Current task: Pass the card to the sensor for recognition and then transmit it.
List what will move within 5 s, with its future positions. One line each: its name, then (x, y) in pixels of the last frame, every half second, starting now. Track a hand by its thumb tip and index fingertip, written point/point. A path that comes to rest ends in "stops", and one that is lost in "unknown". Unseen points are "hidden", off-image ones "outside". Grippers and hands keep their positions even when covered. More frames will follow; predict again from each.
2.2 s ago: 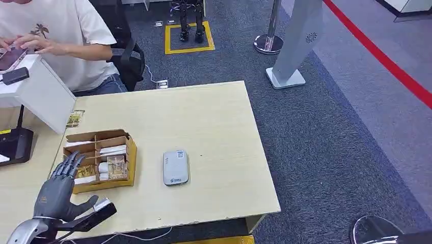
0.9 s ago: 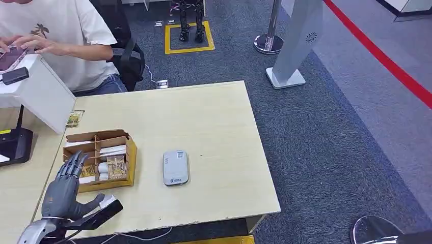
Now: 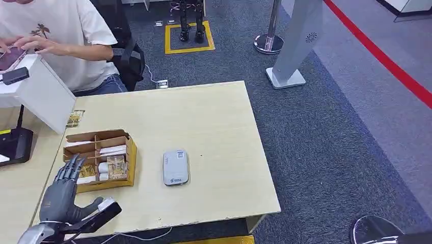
gold patterned card: (117, 166) (117, 166) (117, 167) (116, 168) (112, 171) (101, 177) (94, 181) (91, 182) (88, 183) stops
grey robot hand: (102, 198)/(86, 158) (80, 189)/(71, 147) (66, 184)/(61, 140) (65, 184)/(60, 140) (65, 185)/(60, 140) (67, 187)/(61, 142) (68, 188)/(63, 143) (71, 188)/(65, 143) (73, 188)/(68, 143) (73, 185)/(69, 141) (73, 191)/(67, 146)
human hand on the left: (18, 38)/(9, 52) (10, 31)/(4, 43) (5, 27)/(1, 37) outside outside outside outside outside outside outside (16, 37)/(3, 46)
human hand on the right: (36, 52)/(13, 45) (58, 66)/(45, 62) (84, 110)/(84, 113) (103, 166)/(116, 175) (100, 170)/(111, 179) (92, 175)/(98, 184) (89, 165)/(91, 175) (92, 135)/(93, 146) (95, 105)/(96, 117) (66, 71)/(59, 72) (36, 51)/(20, 41)

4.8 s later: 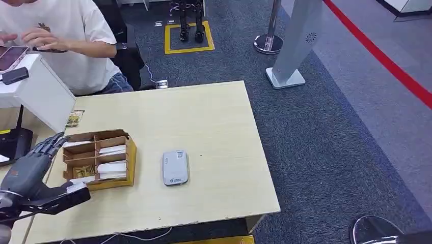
grey robot hand: (72, 183)/(68, 138) (74, 202)/(66, 158) (83, 208)/(71, 164) (89, 203)/(76, 162) (94, 199)/(82, 158) (95, 197)/(85, 156) (96, 195)/(87, 154) (97, 195)/(90, 154) (94, 194)/(90, 162) (88, 189)/(89, 181) (86, 188)/(88, 183)
human hand on the left: (16, 36)/(3, 44) (16, 40)/(3, 50) (16, 38)/(6, 47) (17, 36)/(6, 50) (19, 37)/(11, 49) (18, 38)/(13, 49) (17, 38)/(11, 50) (17, 35)/(8, 50) (15, 33)/(7, 46) (12, 30)/(5, 43) (8, 25)/(5, 50)
human hand on the right: (36, 49)/(22, 38) (35, 54)/(18, 45) (34, 56)/(16, 47) (35, 57)/(17, 47) (33, 56)/(14, 48) (31, 56)/(12, 48) (31, 54)/(12, 47) (34, 55)/(15, 48) (37, 58)/(16, 50) (40, 61)/(15, 51) (41, 62)/(16, 53)

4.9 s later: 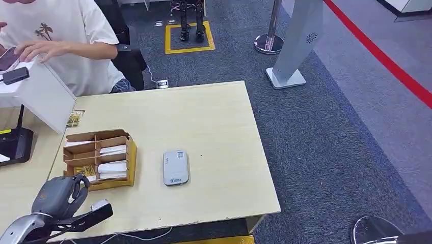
grey robot hand: (86, 188)/(88, 183) (86, 187)/(88, 183) (88, 193)/(86, 170) (90, 200)/(85, 157) (93, 191)/(87, 149) (102, 186)/(99, 143) (101, 192)/(101, 149) (96, 197)/(95, 155) (94, 198)/(93, 156) (95, 193)/(94, 161) (95, 187)/(96, 171)
human hand on the left: (6, 24)/(4, 51) (13, 30)/(8, 47) (19, 41)/(13, 51) (24, 51)/(19, 55) (16, 18)/(8, 28) outside (34, 53)/(30, 58) stops
human hand on the right: (41, 61)/(15, 53) (43, 63)/(18, 53) (83, 69)/(74, 65) (123, 74)/(130, 78) (128, 58)/(136, 61) (123, 74)/(130, 76) (124, 73)/(130, 75) (124, 74)/(130, 76) (123, 75)/(129, 77) (121, 76)/(128, 78) (120, 78)/(127, 80)

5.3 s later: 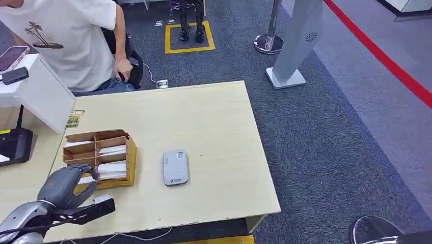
gold patterned card: (86, 183) (94, 194) (101, 205) (110, 207) (120, 199) (126, 190) (117, 182) (110, 179) stops
grey robot hand: (95, 183)/(97, 177) (92, 182)/(94, 177) (89, 182)/(92, 177) (90, 184)/(91, 172) (95, 190)/(91, 161) (99, 195)/(91, 151) (99, 195)/(91, 151) (99, 194)/(91, 150) stops
human hand on the right: (119, 79)/(126, 81) (117, 112)/(125, 116) (115, 145)/(124, 151) (117, 169)/(123, 178) (123, 182)/(125, 195) (125, 190)/(123, 205) (110, 177)/(108, 188) (102, 173)/(100, 183) (108, 177)/(105, 187) (127, 143)/(128, 150) (139, 115)/(143, 120)

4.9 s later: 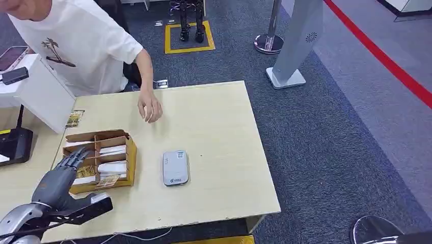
gold patterned card: (107, 181) (107, 181) (107, 181) (107, 181) (107, 181) (107, 181) (107, 182) (100, 176) (91, 168) (76, 152) (61, 128)
grey robot hand: (95, 194)/(90, 151) (99, 193)/(94, 151) (100, 196)/(99, 153) (102, 199)/(103, 156) (103, 202)/(107, 159) (105, 203)/(106, 162) (104, 189)/(105, 178) (97, 180)/(98, 175) (90, 171)/(90, 166) (76, 155)/(76, 149) (58, 131)/(58, 125)
human hand on the left: (33, 51)/(28, 55) (29, 47)/(26, 53) (28, 46)/(24, 52) (27, 46)/(23, 52) (26, 45)/(23, 52) outside outside outside outside (33, 50)/(28, 55) (33, 50)/(28, 55)
human hand on the right: (143, 117)/(146, 121) (124, 110)/(131, 114) (120, 112)/(128, 116) (118, 113)/(127, 117) (118, 113)/(127, 117) (118, 113)/(127, 117) (118, 113)/(127, 117) (115, 121)/(129, 126) (112, 130)/(132, 138) (107, 132)/(133, 141) (87, 121)/(106, 128)

